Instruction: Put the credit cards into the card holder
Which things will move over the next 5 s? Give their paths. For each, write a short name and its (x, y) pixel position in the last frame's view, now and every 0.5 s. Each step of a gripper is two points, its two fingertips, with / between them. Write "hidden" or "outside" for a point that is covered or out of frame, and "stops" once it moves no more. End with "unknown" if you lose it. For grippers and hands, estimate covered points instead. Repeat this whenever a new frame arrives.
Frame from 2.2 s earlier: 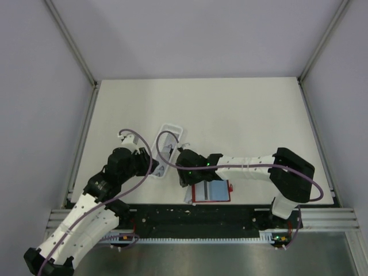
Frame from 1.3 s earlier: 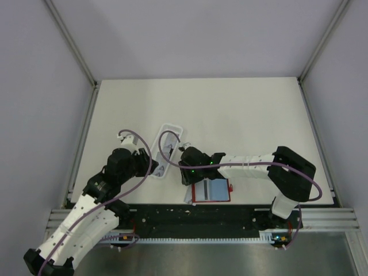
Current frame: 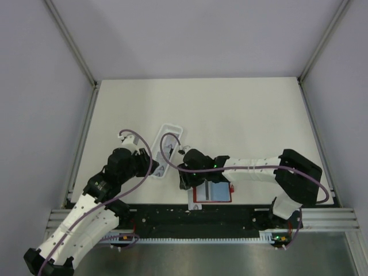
silver credit card: (195, 200) (195, 200) (195, 200) (195, 200) (193, 200) (190, 200) (186, 201) (187, 189) (188, 176) (191, 173) (194, 174)
robot's left gripper: (153, 163)/(158, 163) (161, 169)/(165, 169) (177, 189)/(181, 190) (183, 194)/(186, 195) (185, 198)/(187, 199) (185, 199)/(187, 199) (180, 196)/(182, 197) (171, 188)/(175, 189) (168, 167)/(180, 169) (175, 160)/(184, 163) (188, 167)/(193, 170)
robot's right gripper: (181, 187)/(187, 184) (192, 195)/(198, 193) (205, 206)/(210, 205) (204, 205)/(209, 206) (197, 205)/(200, 206) (196, 206)/(196, 206) (190, 209)/(190, 209) (184, 211)/(184, 211) (193, 181)/(193, 181) (198, 181)/(198, 181) (200, 182)/(200, 182)

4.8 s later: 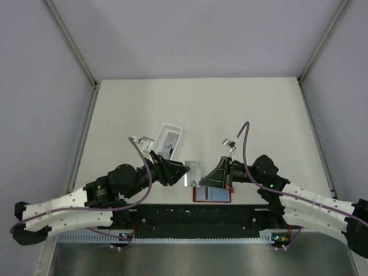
silver credit card: (193, 174) (195, 175) (198, 176) (199, 173) (209, 167) (216, 167) (206, 172) (202, 172) (202, 169) (201, 165) (204, 162)
robot's left gripper: (183, 164)/(190, 167) (194, 170)/(194, 170) (196, 172)/(196, 172) (198, 173)/(198, 173) (182, 162)/(190, 165) (180, 160)/(189, 164) (188, 161)/(193, 170) (199, 171)/(200, 174) (201, 171)/(201, 171) (199, 165)/(199, 165) (200, 164)/(200, 164)
robot's right gripper: (200, 182)/(200, 182) (201, 182)/(201, 182) (201, 180)/(201, 178) (200, 178)/(200, 178) (215, 159)/(215, 159) (217, 167)/(217, 167) (205, 174)/(205, 174) (204, 175)/(204, 175) (204, 166)/(204, 165) (204, 160)/(204, 159) (203, 160)/(203, 160)

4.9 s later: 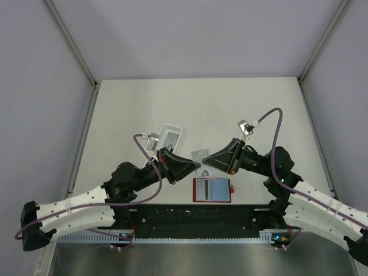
silver credit card: (202, 163) (212, 158) (234, 169) (232, 185) (231, 188) stops
robot's left gripper: (200, 164)/(200, 164) (182, 149)/(192, 158) (193, 165)/(197, 167) (201, 175)/(202, 175) (209, 184)/(209, 184) (219, 188)/(219, 188) (216, 194)/(216, 194) (204, 193)/(204, 193) (208, 184)/(208, 184) (219, 191)/(219, 191) (217, 194)/(217, 194)
robot's right gripper: (203, 160)/(203, 160) (213, 154)/(213, 154) (235, 166)/(235, 166) (233, 184)/(233, 184) (231, 186)/(231, 186) stops

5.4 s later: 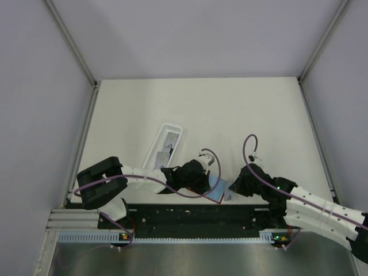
silver credit card: (229, 190) (232, 186) (227, 181) (223, 182) (221, 184) (220, 186) (221, 187) (220, 187) (219, 188) stops
robot's right gripper: (231, 188)/(231, 188) (233, 184)/(233, 184) (228, 178)/(228, 178) (226, 178)/(226, 178) (222, 181)/(222, 181) (222, 182)/(222, 182) (223, 184)/(223, 184) (222, 184)/(222, 184) (220, 184)/(220, 184) stops

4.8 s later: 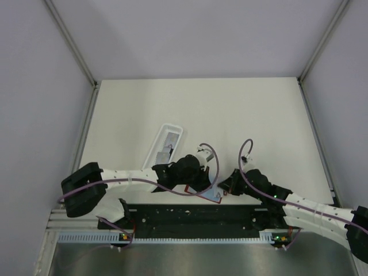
silver credit card: (218, 189) (215, 188) (212, 186) (209, 184) (211, 184) (214, 182) (216, 179) (222, 178) (219, 183) (220, 186) (218, 186)
red card holder with blue sleeves: (206, 186) (206, 186) (206, 186) (206, 186) (208, 187) (212, 187) (216, 187) stops
robot's left gripper: (211, 186)/(211, 186) (209, 182)/(209, 182) (205, 180)/(205, 180) (198, 176)/(198, 176) (186, 179)/(186, 179) (185, 178)/(185, 178) (192, 178)/(192, 178) (189, 183)/(189, 183) (190, 185)/(190, 185) (191, 188)/(191, 188) (191, 189)/(191, 189)
robot's right gripper: (219, 184)/(219, 184) (215, 182)/(215, 182) (212, 183)/(212, 183) (206, 180)/(206, 180) (213, 181)/(213, 181) (216, 181)/(216, 181) (216, 175)/(216, 175) (224, 175)/(224, 175) (219, 177)/(219, 177) (219, 184)/(219, 184) (217, 182)/(217, 182)

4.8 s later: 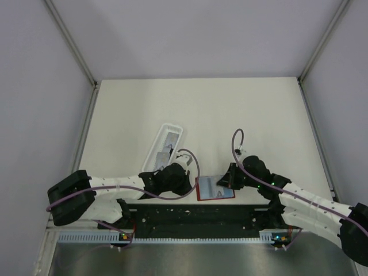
robot's right gripper: (218, 183)/(218, 183) (218, 181)/(218, 181) (219, 182)/(219, 182) (218, 183)/(218, 183) (217, 183)/(217, 183) (216, 184)/(216, 184) (214, 184)/(214, 184) (213, 183)/(213, 183) (213, 181)/(213, 181) (213, 181)/(213, 181) (210, 183)/(210, 183)

